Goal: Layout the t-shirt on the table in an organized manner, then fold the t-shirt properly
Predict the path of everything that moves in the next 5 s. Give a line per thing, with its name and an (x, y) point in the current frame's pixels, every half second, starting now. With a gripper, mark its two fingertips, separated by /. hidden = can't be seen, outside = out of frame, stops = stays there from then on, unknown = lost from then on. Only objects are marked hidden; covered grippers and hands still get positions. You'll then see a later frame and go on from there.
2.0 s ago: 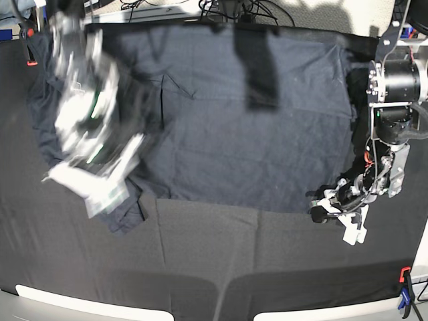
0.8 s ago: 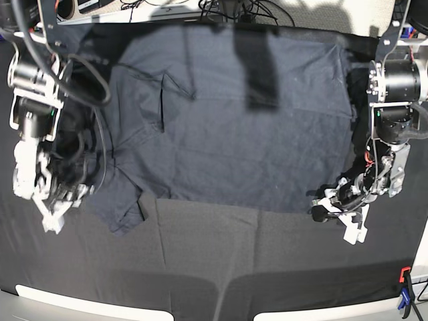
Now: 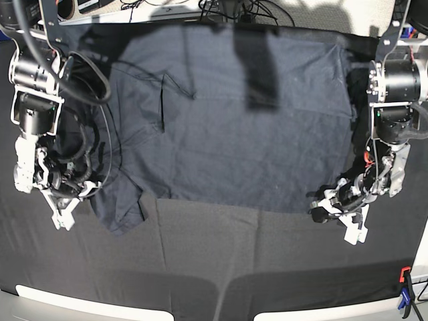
dark navy t-shirt: (191, 116) (189, 136) (191, 151) (192, 157) (192, 148) (192, 138) (191, 133) (191, 129) stops
robot's left gripper: (316, 217)/(315, 217) (318, 239)/(317, 239) (334, 258)/(334, 258) (324, 233)/(323, 233) (356, 220)/(355, 221) (346, 190)/(345, 190) (342, 164)/(342, 163) (347, 143)/(346, 143) stops
robot's right gripper: (93, 193)/(93, 193) (84, 239)/(84, 239) (83, 265)/(82, 265) (87, 238)/(87, 238) (81, 212)/(81, 212) (75, 189)/(74, 190) (60, 169)/(60, 169) (42, 159)/(42, 159) (58, 136)/(44, 136) (44, 204)/(29, 203) (67, 192)/(52, 190)

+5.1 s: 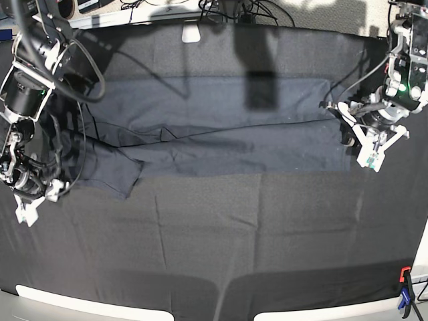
robot's right gripper: (68, 185)/(54, 183) (73, 185)/(73, 185) (82, 166)/(82, 166) (83, 108)/(83, 108) (72, 153)/(62, 158) (95, 141)/(86, 151) (95, 151)/(86, 161) (95, 149)/(86, 158) (97, 151)/(88, 160) (94, 155)/(85, 163) (98, 150)/(89, 159)

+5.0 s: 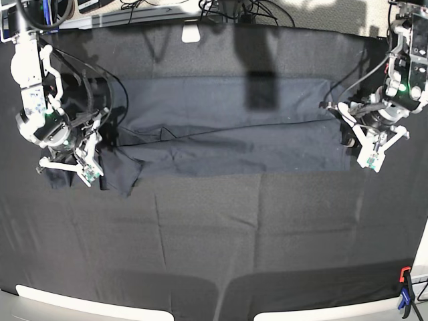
robot's left gripper: (348, 144)/(344, 143) (348, 144)/(344, 143) (348, 144)/(344, 143) (348, 144)/(344, 143) (348, 144)/(344, 143) (348, 144)/(344, 143) (348, 144)/(344, 143) (350, 145)/(342, 142) (352, 150)/(335, 143) (291, 171)/(275, 164) (270, 142)/(255, 134)
robot's right gripper: (98, 150)/(89, 159) (93, 150)/(84, 158) (101, 150)/(93, 157) (100, 151)/(90, 160) (91, 150)/(91, 150) (98, 146)/(98, 146) (86, 56)/(86, 56) (59, 68)/(59, 69) (58, 68)/(58, 68) (57, 67)/(56, 68) (52, 68)/(52, 68)

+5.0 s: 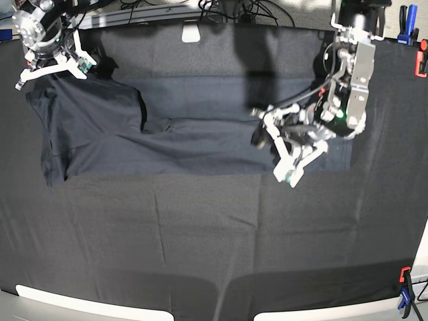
robot's left gripper: (270, 147)/(255, 139) (259, 109)/(244, 100) (255, 110)/(241, 101) (255, 110)/(240, 101) (255, 110)/(240, 101) (255, 110)/(240, 101) (255, 110)/(240, 101) (255, 110)/(240, 101) (293, 160)/(274, 152) (360, 170)/(341, 165) (363, 132)/(350, 134)
robot's right gripper: (54, 67)/(54, 67) (39, 65)/(38, 65) (47, 107)/(46, 107) (82, 138)/(82, 138) (91, 168)/(91, 169) (86, 172)/(86, 172) (74, 164)/(74, 164) (89, 183)/(74, 190) (126, 176)/(110, 185) (145, 106)/(131, 117) (156, 59)/(144, 67)

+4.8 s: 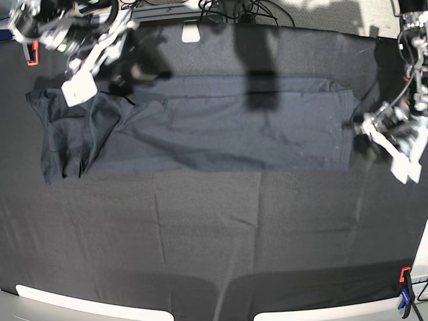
dark navy t-shirt: (193, 124) (193, 124) (193, 124) (193, 124) (193, 124) (193, 124) (193, 124) (197, 125) (207, 127) (216, 129) (240, 132)
robot's left gripper: (375, 150)/(359, 150) (352, 143)/(339, 143) (374, 155)/(351, 153) (381, 155)/(361, 156) (362, 134)/(349, 136) (339, 123)/(324, 119) (336, 128)/(323, 127) (332, 130)/(324, 129) (333, 130)/(332, 130) (351, 143)/(350, 143) (393, 155)/(391, 155)
robot's right gripper: (153, 69)/(140, 77) (156, 59)/(144, 67) stops

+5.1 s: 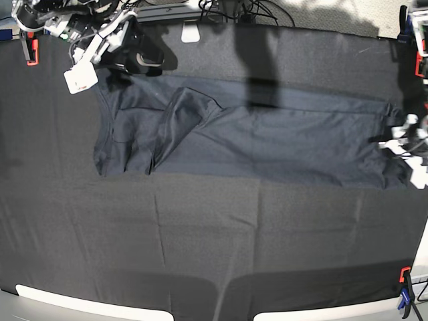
dark navy t-shirt: (246, 133) (225, 132) (215, 132) (210, 131) (207, 130) stops
robot's left gripper: (383, 153)/(382, 153) (324, 168)/(322, 168) (275, 151)/(273, 151) (267, 145)/(266, 145) (248, 143)/(247, 143) (237, 138)/(225, 133) (260, 181)/(245, 174) (260, 173)/(243, 166) (259, 169)/(243, 162) stops
robot's right gripper: (155, 59)/(143, 67) (155, 59)/(143, 67) (155, 59)/(143, 67) (155, 59)/(143, 67) (155, 59)/(143, 67) (155, 59)/(143, 67) (155, 62)/(143, 70) (111, 102)/(88, 112) (91, 136)/(69, 136) (103, 124)/(87, 122) (113, 123)/(99, 121)

